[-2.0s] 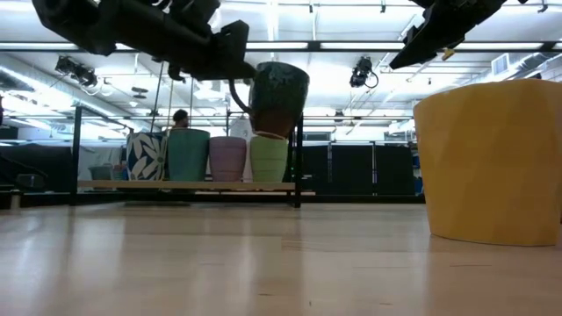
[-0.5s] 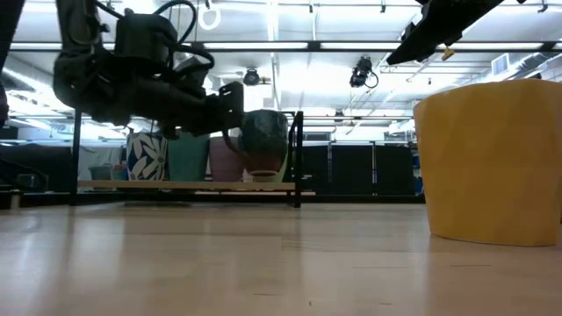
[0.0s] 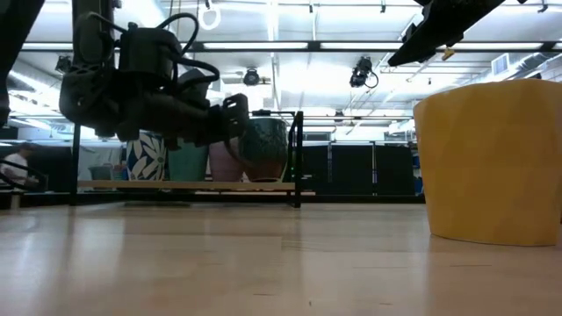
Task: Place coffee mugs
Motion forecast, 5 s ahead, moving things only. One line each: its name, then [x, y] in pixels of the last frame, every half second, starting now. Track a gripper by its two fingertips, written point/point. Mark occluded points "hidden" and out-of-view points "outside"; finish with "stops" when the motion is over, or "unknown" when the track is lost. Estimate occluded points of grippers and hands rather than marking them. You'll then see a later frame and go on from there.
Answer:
robot's left gripper: [236, 133]/[239, 132] [239, 133]/[243, 132] [239, 134]/[244, 132] [242, 133]/[253, 130] [254, 132]/[264, 129] [258, 128]/[267, 125] stops
robot's right gripper: [397, 56]/[390, 64] [396, 55]/[389, 63] [396, 55]/[389, 63] [396, 55]/[389, 63] [396, 55]/[389, 63] [396, 55]/[389, 63] [396, 55]/[389, 63] [357, 88]/[354, 92] [322, 137]/[326, 139] [311, 142]/[313, 145] [301, 130]/[307, 136]

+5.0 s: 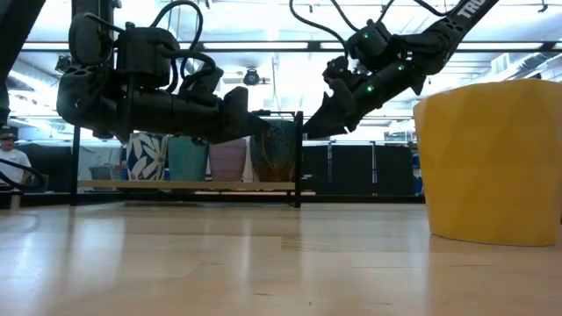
robot's left gripper: [261, 129]/[269, 126] [263, 129]/[271, 125] [263, 130]/[271, 126] [259, 126]/[268, 123] [254, 133]/[264, 131] [265, 140]/[275, 139] [264, 134]/[274, 133] [257, 122]/[267, 121] [273, 117]/[279, 110] [300, 90]/[303, 80] [284, 67]/[285, 54]
robot's right gripper: [301, 130]/[307, 136] [292, 147]/[298, 153] [287, 140]/[294, 146] [290, 145]/[297, 152] [295, 141]/[302, 147] [294, 141]/[302, 146] [302, 134]/[309, 140] [320, 111]/[325, 119] [372, 106]/[361, 120] [436, 108]/[409, 125] [506, 79]/[460, 106]

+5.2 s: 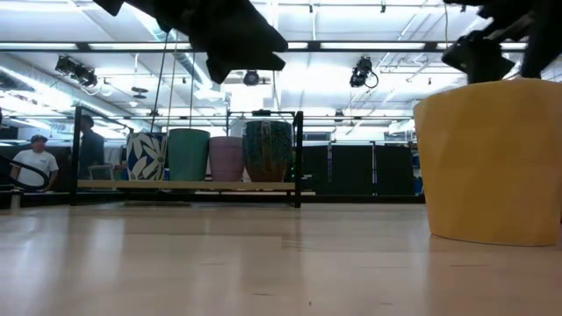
yellow faceted mug: [493, 162] [493, 162] [470, 163] [447, 165] [447, 165] [447, 165] [445, 165] [438, 165] [426, 165] stops
robot's left gripper: [284, 64]/[286, 48] [286, 49]/[289, 27] [287, 51]/[289, 31] [311, 99]/[317, 86] [313, 134]/[316, 122] [306, 131]/[309, 119] [319, 143]/[324, 134] [304, 143]/[308, 133] [309, 139]/[313, 129] [337, 144]/[335, 134] [348, 143]/[341, 135]
robot's right gripper: [526, 78]/[475, 104] [545, 137]/[488, 146] [452, 147]/[423, 142] [429, 137]/[402, 132] [426, 145]/[398, 145] [391, 122]/[365, 127] [422, 149]/[394, 149] [387, 159]/[360, 159] [371, 142]/[344, 145] [411, 100]/[382, 111] [445, 67]/[411, 87]

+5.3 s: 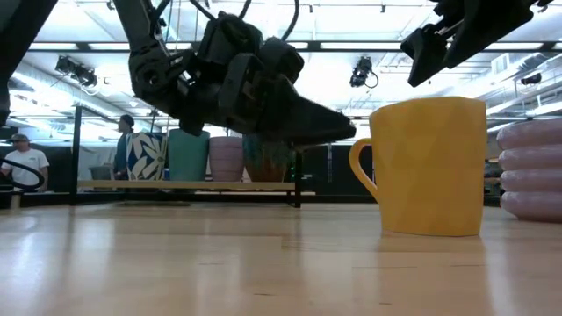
yellow faceted mug: [426, 165] [426, 165] [426, 165] [427, 165] [434, 161] [433, 158] [401, 146] [326, 125] [247, 114] [204, 108] [204, 124]
robot's left gripper: [354, 132]/[348, 124] [362, 143]/[357, 136] [363, 139]/[359, 132] [369, 153]/[365, 146] [369, 151]/[366, 147] [368, 149]/[366, 147] [347, 131]/[345, 129] [271, 102]/[269, 99] [210, 78]/[211, 76] [175, 77]/[178, 77] [184, 96]/[188, 96]
robot's right gripper: [446, 66]/[412, 85] [443, 62]/[410, 81] [443, 82]/[410, 100] [466, 81]/[426, 103] [462, 83]/[423, 104] [462, 85]/[423, 105] [454, 96]/[420, 110] [433, 91]/[405, 103] [409, 83]/[387, 94] [377, 76]/[361, 86] [377, 88]/[361, 97]

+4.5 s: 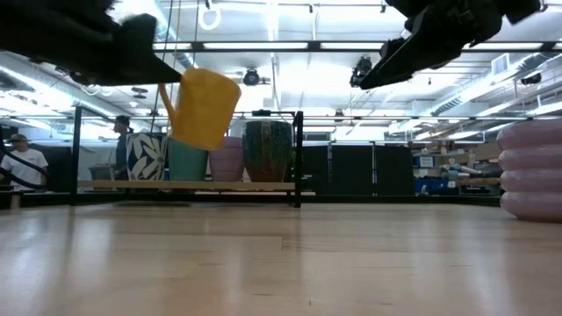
yellow faceted mug: [204, 108] [204, 124] [199, 134] [201, 145] [208, 151] [217, 153] [218, 154] [220, 154] stops
robot's left gripper: [175, 77]/[178, 77] [184, 96]/[188, 96] [181, 111]/[185, 111] [188, 122]/[193, 122] [190, 125]/[194, 126] [202, 133]/[206, 133] [203, 133]/[207, 133] [205, 135]/[209, 135] [205, 135]/[214, 135] [207, 135]/[216, 136] [214, 133]/[222, 133]
robot's right gripper: [377, 76]/[361, 86] [377, 88]/[361, 97] [356, 65]/[342, 71] [351, 53]/[337, 61] [353, 58]/[339, 65] [356, 65]/[341, 72] stops

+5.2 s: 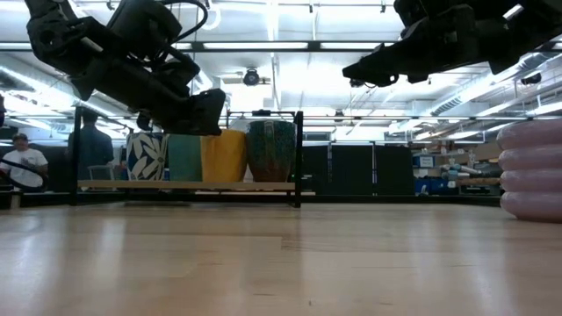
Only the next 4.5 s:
robot's left gripper: [212, 133]/[221, 132] [212, 133]/[223, 132] [214, 128]/[226, 127] [213, 123]/[224, 124] [204, 126]/[215, 126] [206, 154]/[216, 153] [210, 152]/[220, 151] [212, 151]/[222, 150] stops

